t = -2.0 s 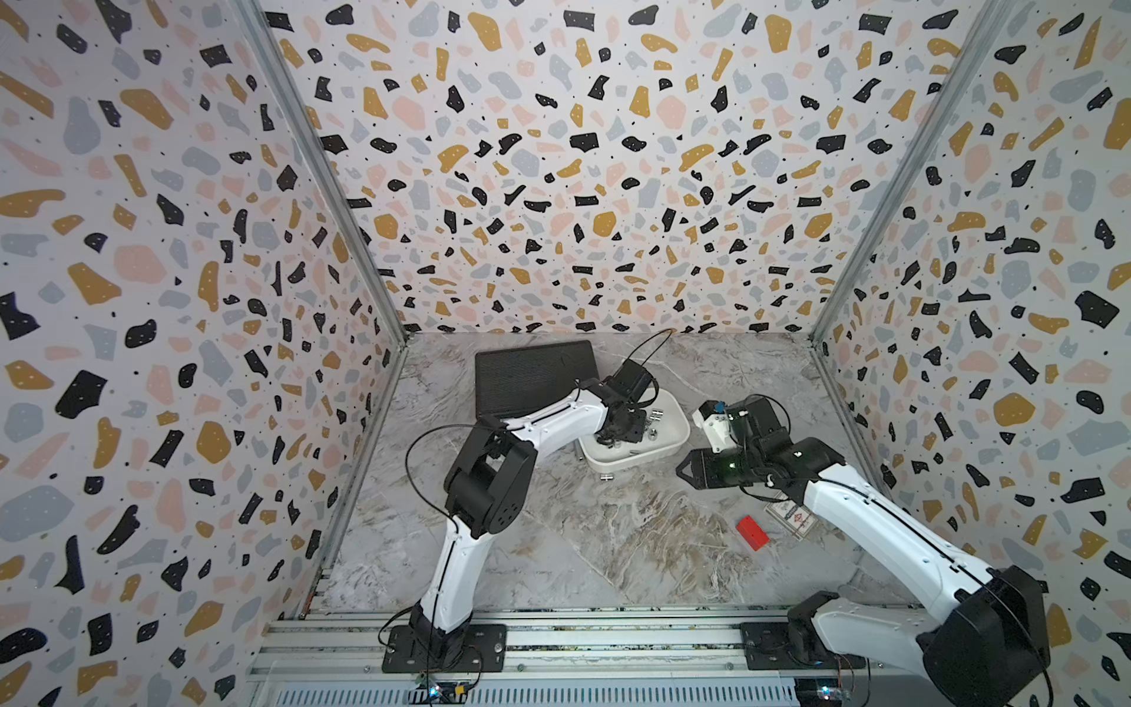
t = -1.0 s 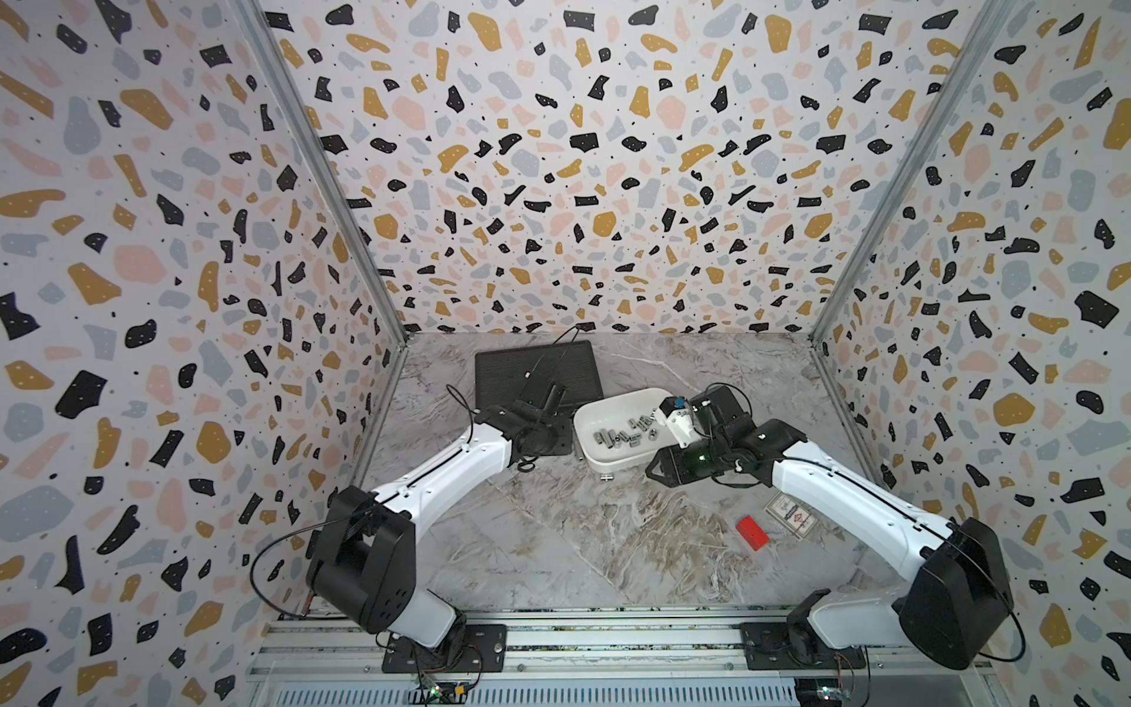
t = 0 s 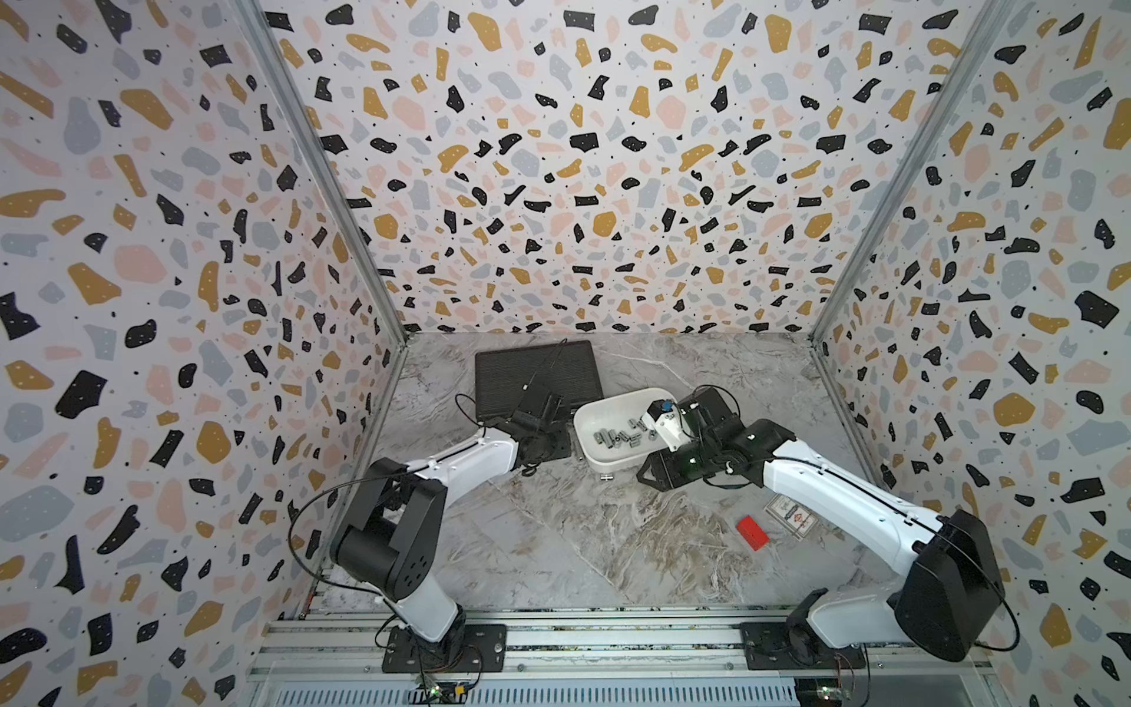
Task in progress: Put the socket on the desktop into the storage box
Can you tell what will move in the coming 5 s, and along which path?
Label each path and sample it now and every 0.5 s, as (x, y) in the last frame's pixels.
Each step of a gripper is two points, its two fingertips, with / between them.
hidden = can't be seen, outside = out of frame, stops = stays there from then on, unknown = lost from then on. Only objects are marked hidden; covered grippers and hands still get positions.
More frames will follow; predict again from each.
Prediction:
left gripper: (558, 449)/(565, 458) (566, 446)/(572, 454) (573, 443)/(579, 451) (580, 440)/(585, 449) (576, 449)/(583, 456) (576, 451)/(583, 458) (576, 453)/(583, 459) (576, 454)/(583, 460) (574, 448)/(582, 453) (591, 432)/(598, 436) (610, 428)/(617, 430)
right gripper: (636, 474)/(642, 481) (636, 474)/(642, 481) (636, 474)/(642, 481) (636, 474)/(642, 481) (636, 474)/(642, 481) (638, 474)/(643, 482) (639, 475)/(644, 482) (641, 475)/(645, 483) (650, 472)/(655, 479) (659, 474)/(664, 481) (666, 474)/(672, 481)

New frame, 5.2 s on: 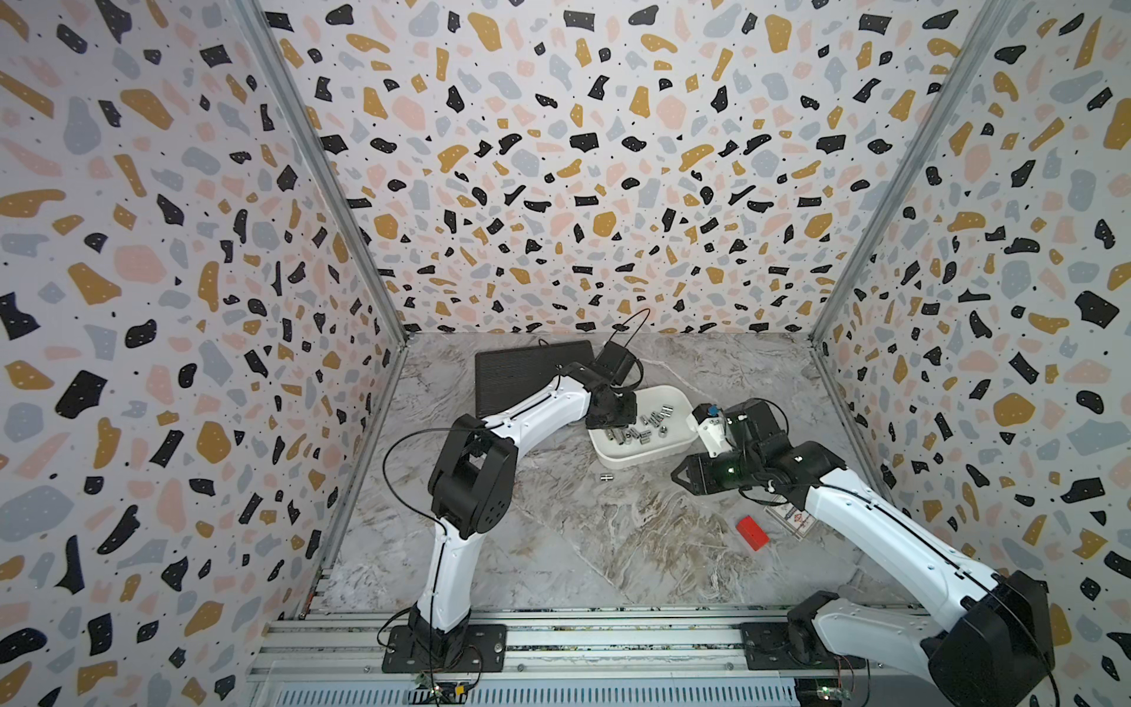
left gripper: (619, 426)/(626, 428) (620, 430)/(629, 431) (620, 433)/(633, 435) (607, 453)/(618, 457) (593, 472)/(604, 478) (589, 489)/(600, 496) (604, 494)/(615, 502) (617, 491)/(628, 500) (627, 484)/(638, 493) stops

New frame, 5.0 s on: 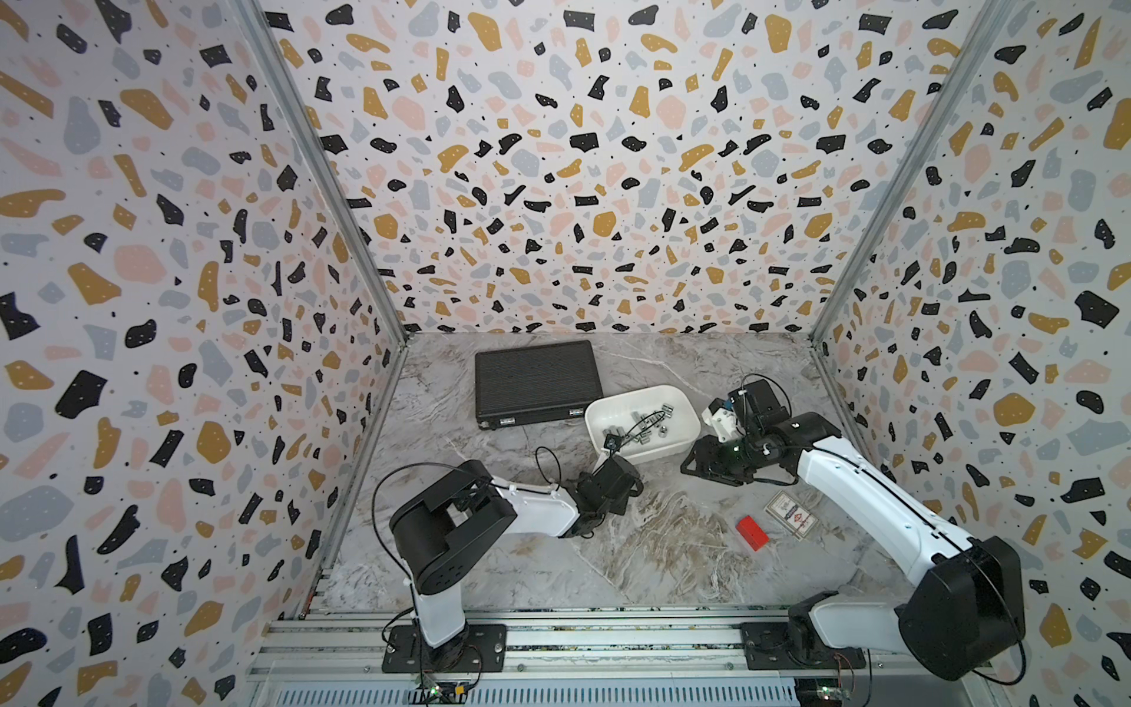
left gripper: (627, 486)/(638, 495) (623, 489)/(634, 496) (631, 481)/(640, 490) (634, 478)/(643, 486) (636, 477)/(645, 484) (632, 480)/(640, 486) (628, 482)/(635, 488) (617, 483)/(624, 488) (629, 458)/(636, 463) (635, 436)/(642, 439) (631, 433)/(642, 437)

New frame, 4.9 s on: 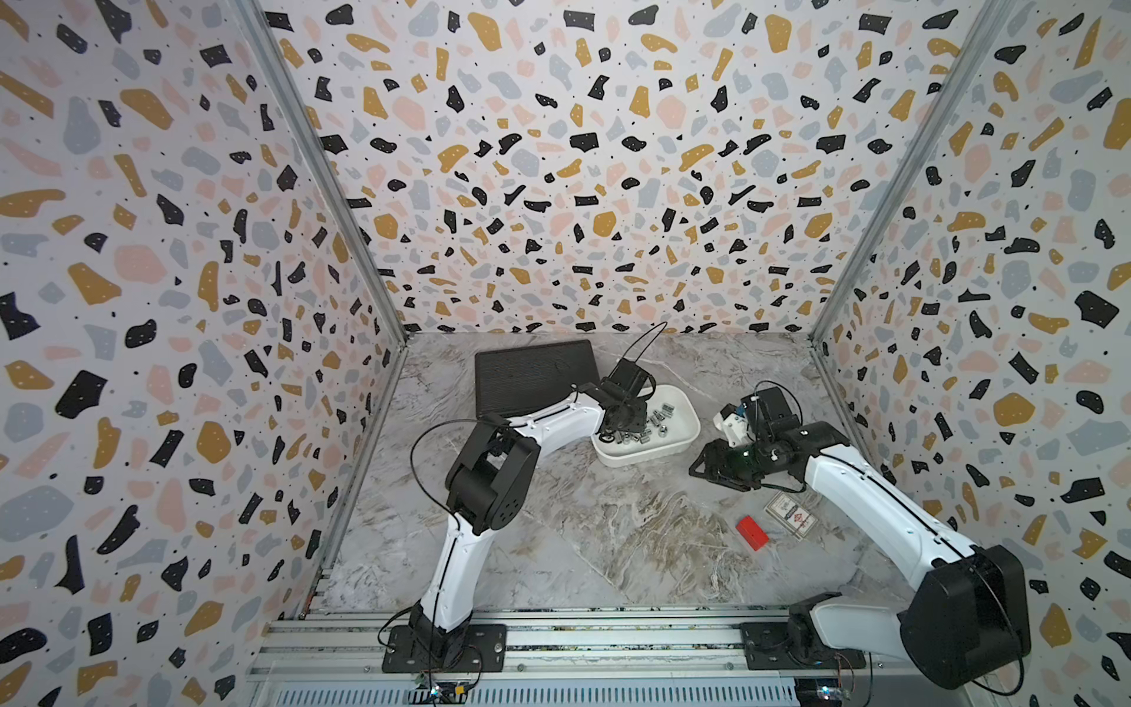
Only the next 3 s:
left gripper: (633, 433)/(640, 435) (620, 428)/(627, 440) (606, 421)/(608, 444) (562, 412)/(562, 437) (513, 413)/(516, 436) (489, 434)/(497, 455) (488, 447)/(500, 467)
right gripper: (689, 468)/(695, 475) (688, 454)/(695, 465) (686, 437)/(695, 451) (707, 407)/(710, 429) (735, 397)/(731, 423) (751, 428)/(748, 450) (753, 445)/(749, 466)

